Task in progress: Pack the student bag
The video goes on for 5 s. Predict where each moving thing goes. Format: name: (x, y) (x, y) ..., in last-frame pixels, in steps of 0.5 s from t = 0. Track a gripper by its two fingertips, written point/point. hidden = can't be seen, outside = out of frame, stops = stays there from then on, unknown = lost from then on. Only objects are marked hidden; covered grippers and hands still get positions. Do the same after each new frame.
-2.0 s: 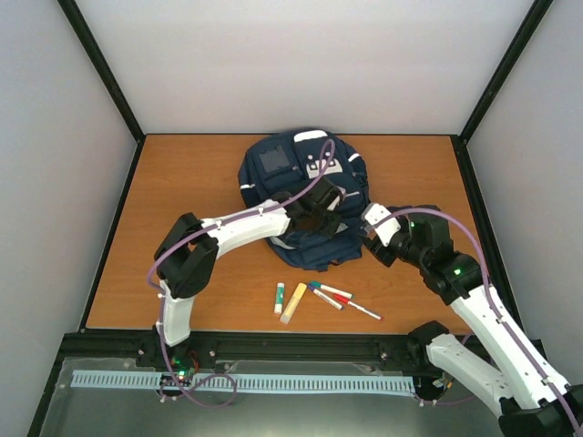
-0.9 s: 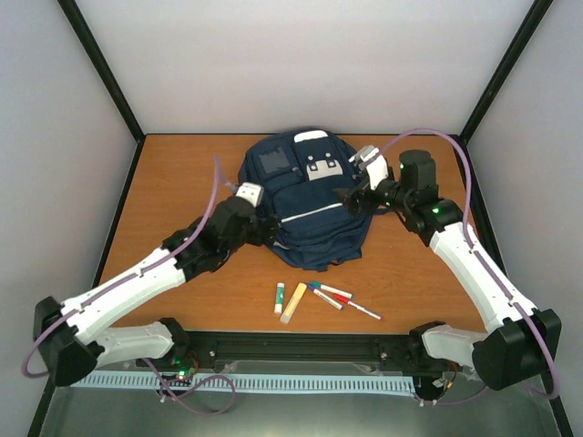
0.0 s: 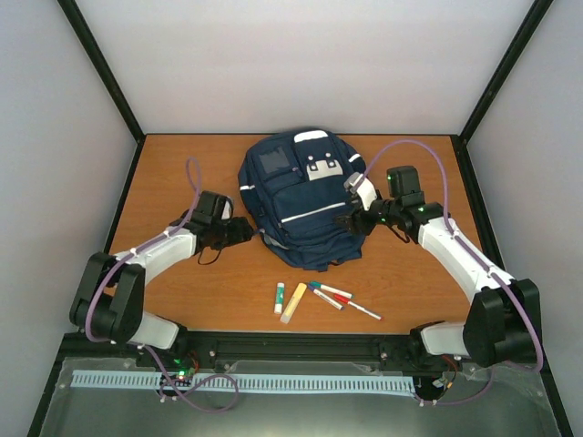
robot's left gripper: (235, 237)/(254, 231) (252, 231)/(265, 224) (254, 236)/(262, 232) (256, 237)/(261, 234) (260, 238)/(261, 238) (253, 241)/(254, 240) (275, 254)/(276, 254) (303, 268)/(304, 268) (311, 260)/(318, 261) (288, 246)/(304, 251) (271, 247)/(289, 254)
robot's right gripper: (333, 220)/(346, 204) (333, 222)/(345, 206) (332, 223)/(344, 207) (332, 223)/(344, 208) (332, 223)/(344, 208) (333, 226)/(342, 216) (330, 231)/(338, 226) (331, 228)/(338, 223) (336, 214)/(345, 208) (349, 234)/(358, 224) (352, 259)/(358, 252)

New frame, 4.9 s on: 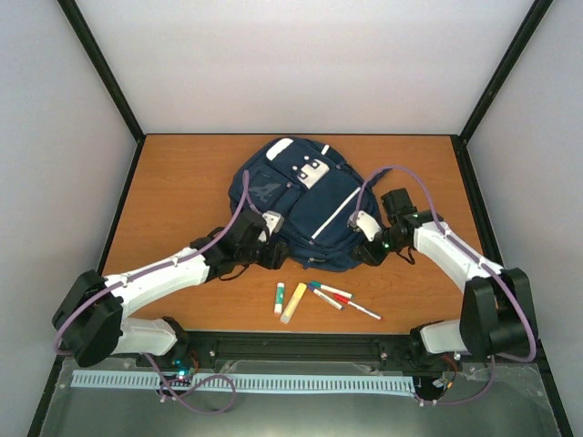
navy blue backpack: (304, 204) (301, 199) (299, 194) (298, 191) (298, 190) (298, 190) (298, 190) (303, 191) (311, 194) (316, 195) (318, 196)
robot's left gripper: (273, 245)/(290, 252) (281, 259)/(298, 270) (286, 251)/(302, 262) (297, 241)/(312, 256) (286, 242)/(298, 259) (290, 233)/(300, 249) (297, 240)/(299, 244) (318, 240)/(318, 241) (344, 240)/(344, 240) (350, 236)/(351, 236) (356, 233)/(356, 233)
robot's right gripper: (352, 257)/(358, 250) (351, 241)/(359, 234) (348, 216)/(358, 211) (353, 233)/(362, 225) (352, 241)/(361, 232) (351, 242)/(360, 234) (351, 242)/(360, 234) (356, 238)/(365, 230) (362, 238)/(371, 231) (362, 239)/(373, 230) (364, 230)/(376, 223)

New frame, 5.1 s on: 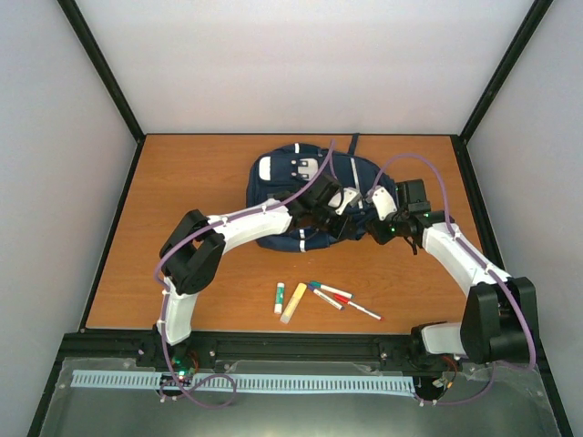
navy blue backpack: (318, 197) (318, 197) (317, 198) (313, 200) (305, 205) (300, 205) (304, 203) stops
robot's left gripper: (356, 232)/(357, 232) (356, 230)/(357, 230) (352, 233)/(352, 233) (333, 246)/(333, 246) (304, 251)/(304, 251) (296, 245)/(296, 245) (269, 227)/(282, 230) (287, 221)/(303, 229) (308, 243)/(323, 257) (315, 247)/(320, 251) (315, 243)/(316, 244)
robot's right gripper: (366, 227)/(376, 221) (371, 222)/(376, 219) (370, 229)/(371, 228) (371, 242)/(372, 241) (374, 245)/(375, 244) (382, 241)/(382, 241) (356, 259)/(356, 258) (343, 262)/(344, 261) (341, 263)/(341, 262) (341, 262)/(341, 261) (350, 255)/(351, 255)

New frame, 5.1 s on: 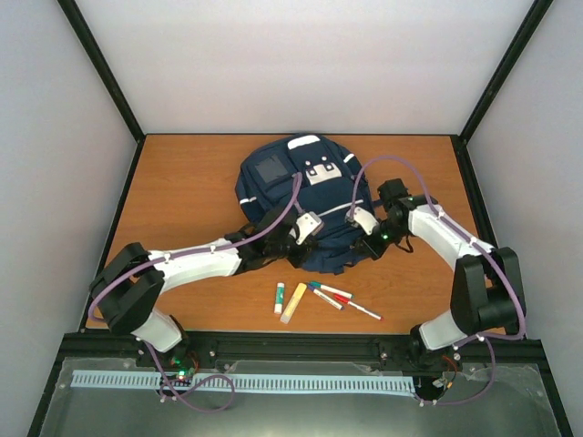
robot's left gripper: (315, 242)/(316, 243) (309, 245)/(310, 246) (302, 246)/(304, 247) (292, 233)/(294, 234) (286, 220)/(301, 231) (322, 226)/(331, 238) (330, 238)/(330, 238) (330, 242)/(330, 242) (327, 243)/(327, 243) (327, 244)/(327, 244) (322, 236)/(331, 246)
robot's right gripper: (356, 253)/(356, 252) (368, 246)/(368, 246) (376, 239)/(377, 239) (375, 242)/(376, 241) (349, 239)/(350, 239) (348, 240)/(349, 239) (351, 241)/(351, 240) (365, 234)/(365, 234) (365, 217)/(366, 217) (365, 214)/(366, 213) (372, 215)/(378, 212)

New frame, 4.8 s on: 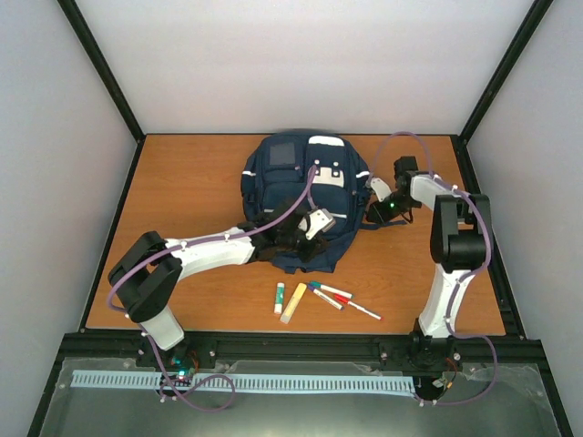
navy blue backpack: (306, 198) (306, 198) (306, 198) (306, 198) (306, 198) (306, 198) (314, 200) (338, 206) stops
robot's left gripper: (325, 242)/(329, 246) (306, 200)/(333, 220) (242, 191)/(277, 199) (211, 193)/(249, 197) (208, 204)/(243, 196) (220, 184)/(245, 169) (260, 166)/(282, 156) (282, 159)/(307, 153) (239, 192)/(266, 186) (254, 240)/(278, 242) (267, 277)/(285, 282)
robot's right gripper: (367, 220)/(372, 218) (376, 202)/(387, 195) (374, 205)/(402, 187) (367, 232)/(392, 215) (371, 222)/(397, 204) (365, 229)/(387, 213) (365, 233)/(382, 218) (365, 236)/(382, 221) (365, 235)/(379, 223) stops

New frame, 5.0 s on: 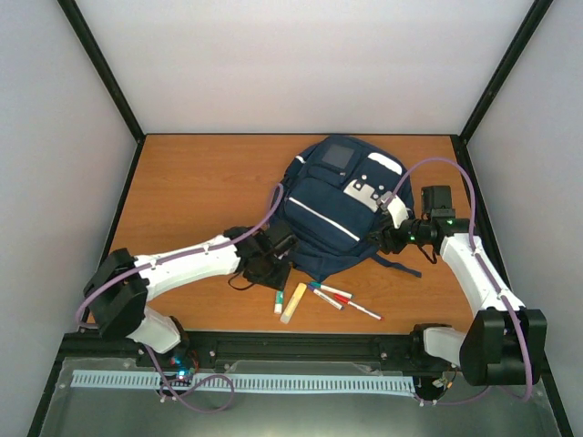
green and white glue stick: (279, 299) (279, 299) (273, 299) (263, 299) (261, 299) (258, 298) (258, 291) (265, 271) hidden hidden hidden
robot's left gripper: (268, 279)/(285, 284) (271, 292)/(285, 298) (263, 292)/(275, 297) (261, 293)/(274, 299) (257, 295)/(267, 299) (255, 295)/(262, 299) (251, 293)/(257, 296) (266, 260)/(272, 261) (266, 248)/(272, 248) (260, 245)/(267, 245) (272, 232)/(278, 232)
robot's right gripper: (365, 238)/(378, 226) (365, 238)/(378, 227) (365, 239)/(377, 228) (365, 240)/(377, 229) (365, 240)/(377, 229) (365, 241)/(377, 230) (366, 237)/(376, 227) (336, 232)/(343, 219) (317, 233)/(325, 218) (318, 233)/(322, 223) (326, 207)/(326, 206)

